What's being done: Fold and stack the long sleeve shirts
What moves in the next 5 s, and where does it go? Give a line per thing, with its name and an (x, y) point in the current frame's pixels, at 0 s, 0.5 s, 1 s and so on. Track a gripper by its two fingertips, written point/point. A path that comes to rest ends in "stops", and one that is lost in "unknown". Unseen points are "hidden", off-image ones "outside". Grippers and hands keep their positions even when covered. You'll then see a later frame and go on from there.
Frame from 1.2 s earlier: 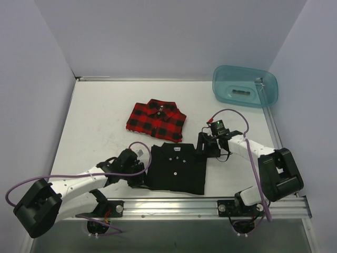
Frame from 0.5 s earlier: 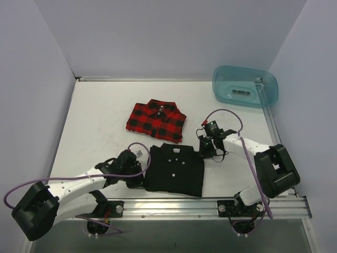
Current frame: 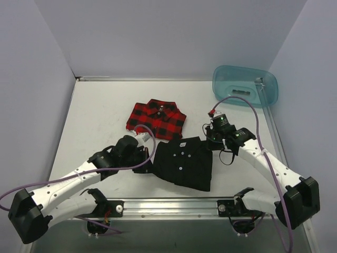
black button-up shirt: (184, 163) (174, 142) (165, 121) (158, 114) (158, 116) (158, 116) (158, 117) (159, 117) (159, 117) (140, 108) (107, 95)
red and black plaid shirt: (156, 120) (156, 120) (156, 120) (156, 120) (156, 120) (156, 120) (156, 120) (156, 120) (156, 120) (138, 111) (107, 98)
robot's left gripper: (156, 171)/(156, 171) (157, 143)/(157, 143) (137, 122)/(137, 122) (131, 120)/(131, 120) (131, 126)/(131, 126) (127, 131)/(133, 129) (129, 133)/(141, 125) (146, 137)/(156, 128) (152, 134)/(157, 128) (144, 124)/(144, 124) (104, 107)/(104, 107)
robot's right gripper: (206, 146)/(208, 146) (208, 119)/(210, 119) (192, 104)/(194, 104) (182, 100)/(184, 100) (182, 104)/(184, 104) (181, 104)/(190, 103) (194, 96)/(214, 97) (210, 129)/(229, 131) (210, 137)/(228, 138) stops

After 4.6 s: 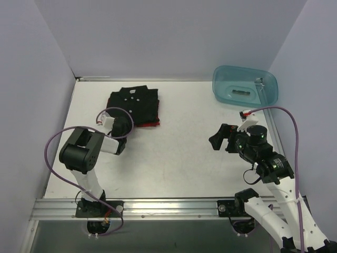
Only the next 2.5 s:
black button-up shirt: (133, 105) (98, 92) (95, 89) stops
red and black plaid shirt: (133, 109) (98, 94) (95, 92) stops
robot's left gripper: (132, 120)/(132, 120) (98, 105)/(98, 105) (92, 108)/(97, 99) (78, 109)/(90, 98) (74, 137)/(94, 134) (64, 158)/(84, 153)
robot's right gripper: (210, 138)/(229, 139) (209, 137)/(228, 138) (210, 137)/(229, 138) (227, 141)/(248, 143) (250, 154)/(273, 159) (250, 156)/(273, 163)

